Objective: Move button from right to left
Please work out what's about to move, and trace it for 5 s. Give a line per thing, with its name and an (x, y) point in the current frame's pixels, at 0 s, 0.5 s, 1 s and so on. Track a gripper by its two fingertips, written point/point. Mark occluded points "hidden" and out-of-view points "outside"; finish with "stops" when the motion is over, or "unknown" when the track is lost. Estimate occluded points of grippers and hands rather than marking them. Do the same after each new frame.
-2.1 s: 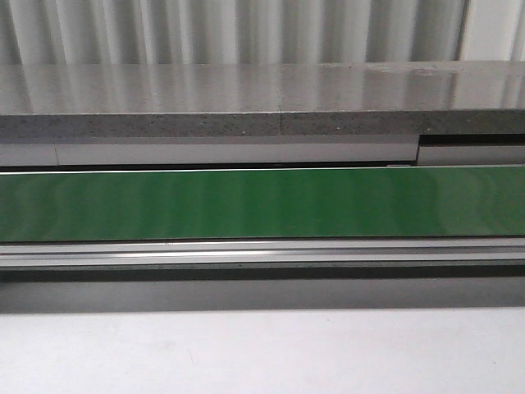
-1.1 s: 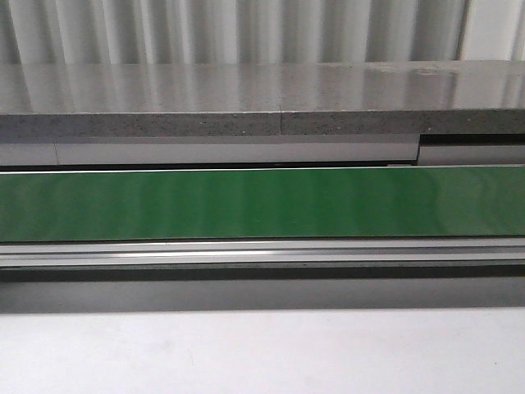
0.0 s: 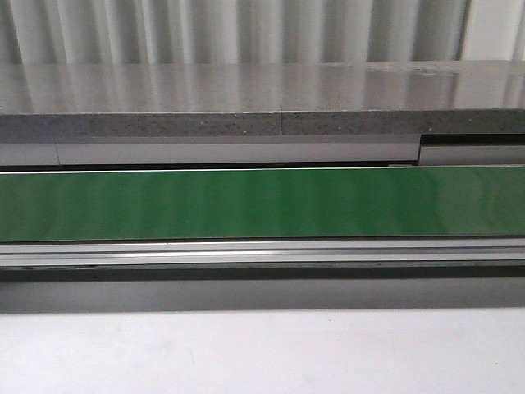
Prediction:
push button with yellow cap: hidden hidden hidden hidden hidden hidden hidden hidden (523, 176) (522, 186) (497, 188)

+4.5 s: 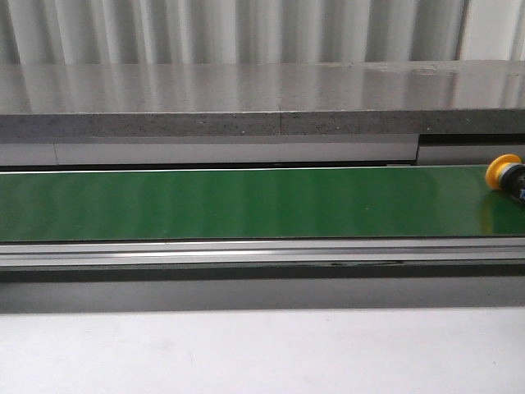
push button with yellow cap: (522, 185) (497, 188) (465, 191) (408, 191) (376, 192) (347, 193) (314, 193) (282, 193) (250, 193) (237, 192) (203, 162)
robot's left gripper: outside outside outside outside outside outside outside/(38, 70) (181, 131)/(239, 116) (226, 201)/(283, 185) (233, 225)/(272, 216) (223, 199)/(259, 191)

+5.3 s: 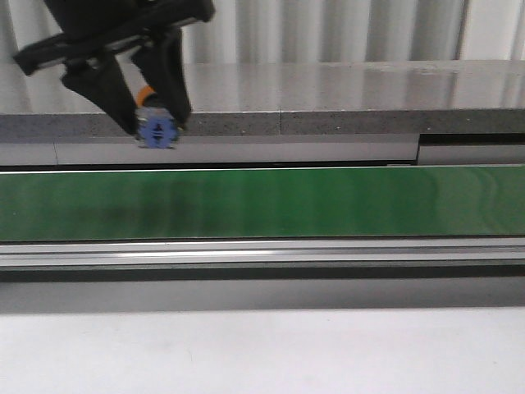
robot's left gripper: (137, 139)/(172, 132) outside outside outside outside outside outside outside outside stops

